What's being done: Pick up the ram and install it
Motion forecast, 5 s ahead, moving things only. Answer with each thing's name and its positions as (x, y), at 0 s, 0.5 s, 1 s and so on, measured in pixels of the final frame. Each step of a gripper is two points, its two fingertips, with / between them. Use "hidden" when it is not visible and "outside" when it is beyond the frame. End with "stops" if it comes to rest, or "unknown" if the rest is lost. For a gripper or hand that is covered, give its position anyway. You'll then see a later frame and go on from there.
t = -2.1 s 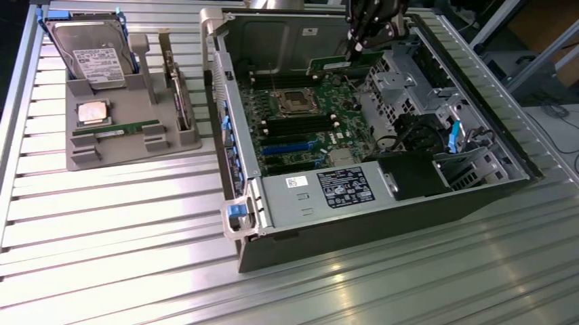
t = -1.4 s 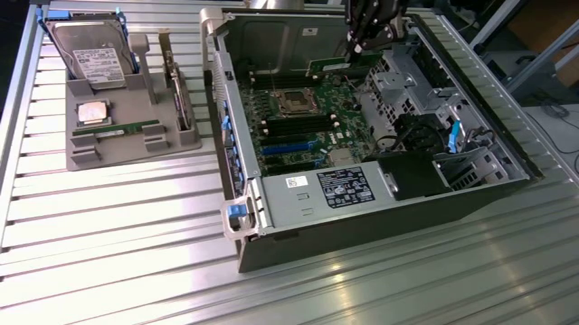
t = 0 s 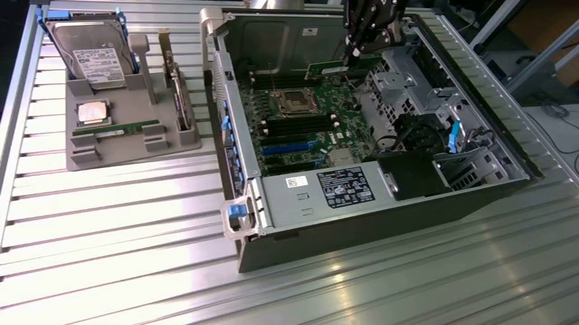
green RAM stick: (342, 68) (341, 69) (341, 71) (340, 72) (340, 73) (339, 74) (339, 75) (338, 77) (338, 78) stops
black robot gripper: (350, 67)/(348, 63) (349, 68)/(348, 64) (349, 69)/(347, 66) (348, 70)/(346, 67) (348, 72)/(346, 68) (347, 73)/(345, 69) (346, 74)/(345, 71) (346, 76)/(344, 72) (345, 77)/(343, 73) stops

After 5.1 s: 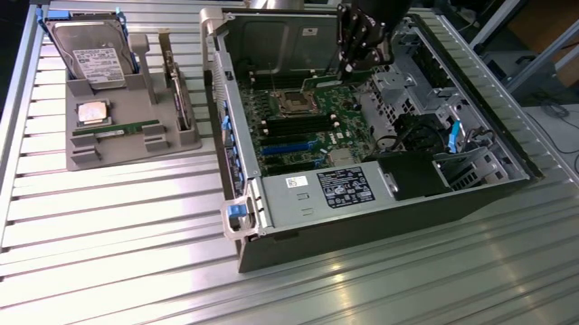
green RAM stick: (337, 81) (336, 83) (335, 84) (334, 86) (334, 87) (334, 88) (333, 90) (333, 91) stops
black robot gripper: (344, 80)/(342, 77) (343, 82)/(341, 78) (342, 83)/(340, 80) (342, 85)/(340, 81) (341, 86)/(339, 83) (340, 87)/(338, 84) (340, 89)/(338, 85) (339, 90)/(337, 87) (338, 92)/(336, 88) stops

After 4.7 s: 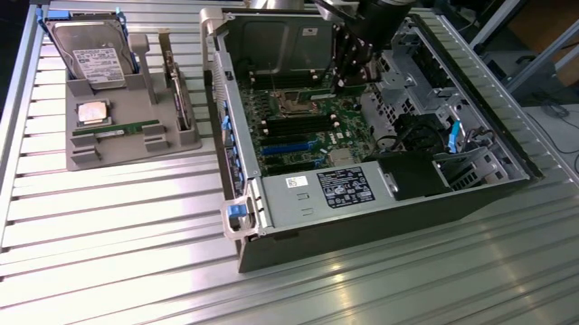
green RAM stick: (331, 94) (330, 96) (329, 97) (328, 99) (326, 101) (325, 102) (324, 104) (322, 106) (319, 108) (316, 110) (312, 111)
black robot gripper: (337, 94)/(336, 90) (337, 96)/(335, 92) (335, 97)/(334, 94) (334, 99)/(332, 95) (333, 100)/(331, 97) (331, 102)/(329, 98) (330, 103)/(328, 100) (328, 105)/(327, 101) (325, 107)/(323, 103) (322, 109)/(320, 106) (319, 111)/(317, 108)

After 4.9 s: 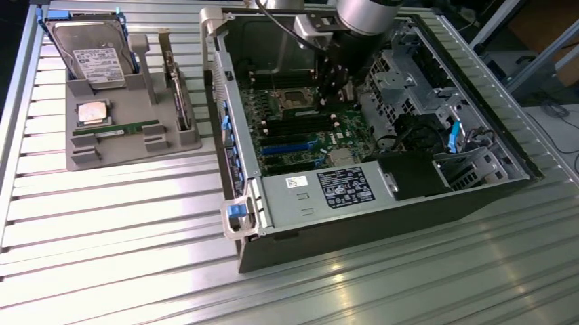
green RAM stick: (313, 111) (310, 113) (307, 115) (304, 117) (302, 119) (302, 120) stops
black robot gripper: (319, 111)/(318, 107) (316, 113)/(315, 110) (314, 115)/(312, 112) (311, 117)/(310, 114) (309, 119)/(308, 115) (308, 120)/(307, 117) stops

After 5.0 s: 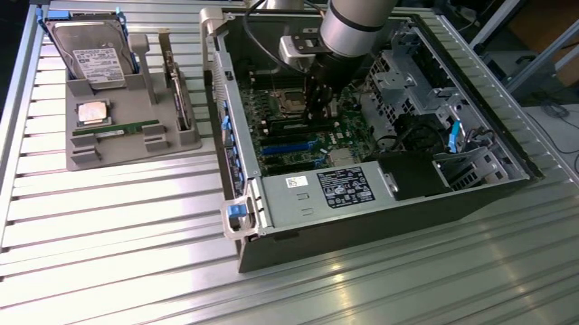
black robot gripper: (307, 125)/(306, 121) (307, 125)/(306, 121) (306, 125)/(305, 121) (306, 125)/(305, 122) (306, 126)/(304, 121) (307, 124)/(305, 117) (311, 122)/(308, 113) (321, 120)/(317, 111) (331, 118)/(327, 109) (341, 117)/(337, 108) (349, 114)/(345, 105)

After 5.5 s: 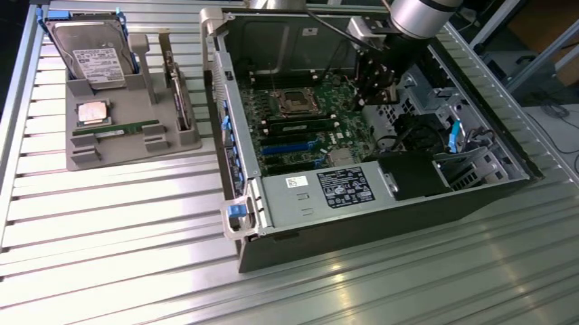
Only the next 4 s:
black robot gripper: (356, 111)/(353, 102) (357, 110)/(353, 101) (357, 110)/(354, 101) (343, 113)/(340, 106) (340, 114)/(338, 109) (338, 115)/(337, 111) (335, 118)/(334, 115) stops

